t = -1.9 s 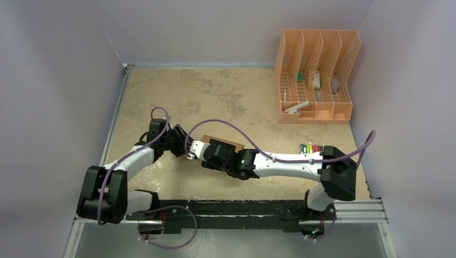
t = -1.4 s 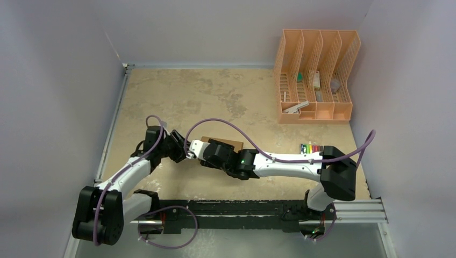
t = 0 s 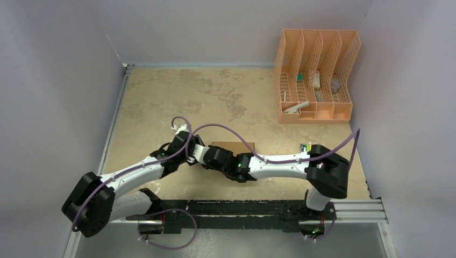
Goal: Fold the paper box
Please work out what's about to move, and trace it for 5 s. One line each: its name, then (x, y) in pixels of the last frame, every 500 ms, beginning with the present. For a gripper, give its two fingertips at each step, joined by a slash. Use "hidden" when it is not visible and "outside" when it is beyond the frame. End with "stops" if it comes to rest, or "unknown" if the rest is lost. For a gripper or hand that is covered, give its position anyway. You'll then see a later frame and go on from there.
brown cardboard box: (232, 153) (232, 153) (230, 153) (232, 153) (232, 154) (231, 155) (229, 153) (227, 149) (226, 147) (224, 142) (219, 136)
robot's left gripper: (204, 157)/(212, 153) (198, 144)/(207, 141) (189, 141)/(199, 137) (204, 146)/(213, 143) (206, 156)/(216, 153) (208, 153)/(215, 151) (198, 147)/(208, 145) (198, 134)/(208, 131) (185, 132)/(194, 128) (178, 128)/(188, 124) (173, 120)/(183, 116)
robot's right gripper: (218, 159)/(220, 152) (216, 160)/(219, 151) (221, 164)/(227, 148) (231, 144)/(244, 131) (249, 155)/(262, 149) (246, 154)/(255, 151) (236, 147)/(247, 137) (227, 169)/(232, 155) (228, 165)/(229, 155) (225, 150)/(225, 150) (227, 130)/(227, 130)

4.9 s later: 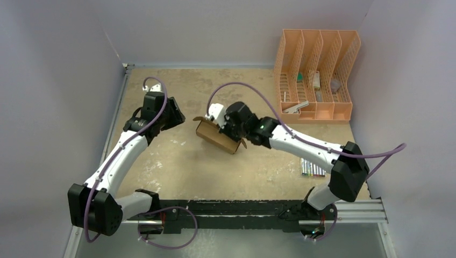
brown cardboard box: (219, 135) (218, 138) (216, 140) (214, 143) (214, 143) (214, 143) (213, 144) (215, 143) (217, 141) stops
robot's left gripper: (174, 121)/(184, 117) (174, 121)/(185, 120) (177, 115)/(187, 118) (181, 119)/(189, 123) (187, 122)/(194, 126) (189, 123)/(195, 127) (190, 127)/(193, 130) (194, 132)/(195, 132) stops
robot's right gripper: (227, 132)/(227, 132) (222, 136)/(222, 135) (227, 128)/(234, 121) (238, 142)/(245, 138) (239, 143)/(241, 142) (238, 141)/(238, 141) (239, 140)/(239, 140) (238, 136)/(238, 136) (239, 130)/(239, 130) stops

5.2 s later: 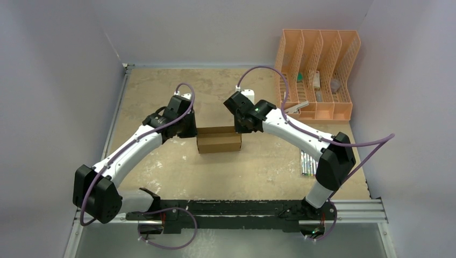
brown cardboard box: (219, 140) (219, 141) (219, 142) (218, 142) (218, 142) (218, 143) (217, 144) (217, 147) stops
robot's left gripper: (197, 134)/(198, 134) (197, 136)/(199, 136) (196, 137)/(197, 137) (196, 137)/(197, 137) (196, 137)/(197, 137) (195, 137)/(197, 137) (194, 140)/(196, 140) (189, 142)/(195, 142) (183, 135)/(194, 131) (191, 140)/(195, 139) (192, 146)/(196, 144)
robot's right gripper: (241, 129)/(241, 129) (242, 129)/(242, 129) (240, 131)/(240, 131) (240, 131)/(240, 131) (240, 132)/(240, 132) (241, 133)/(241, 133) (240, 135)/(240, 135) (237, 136)/(249, 134) (239, 132)/(252, 133) (238, 145)/(247, 145) (234, 147)/(239, 147)

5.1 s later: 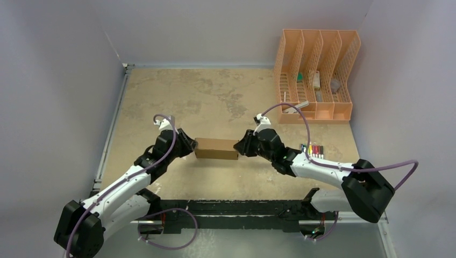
brown cardboard box: (217, 149) (217, 150) (218, 151) (217, 154) (212, 159) (217, 153) (225, 143) (231, 130) stops
robot's left gripper: (193, 146)/(197, 144) (187, 148)/(195, 145) (188, 150)/(196, 147) (191, 150)/(197, 147) (183, 147)/(191, 144) (151, 139)/(168, 130) (136, 140)/(158, 129) (130, 137)/(150, 123) (127, 130)/(150, 118) (108, 125)/(131, 110) (112, 125)/(135, 111)
robot's right gripper: (235, 147)/(238, 147) (236, 147)/(247, 144) (221, 139)/(231, 131) (215, 155)/(220, 144) (207, 166)/(210, 155) (215, 158)/(218, 148) (214, 167)/(219, 151) (240, 120)/(258, 109) (284, 114)/(306, 115) (313, 111)/(338, 118) (305, 114)/(330, 119)

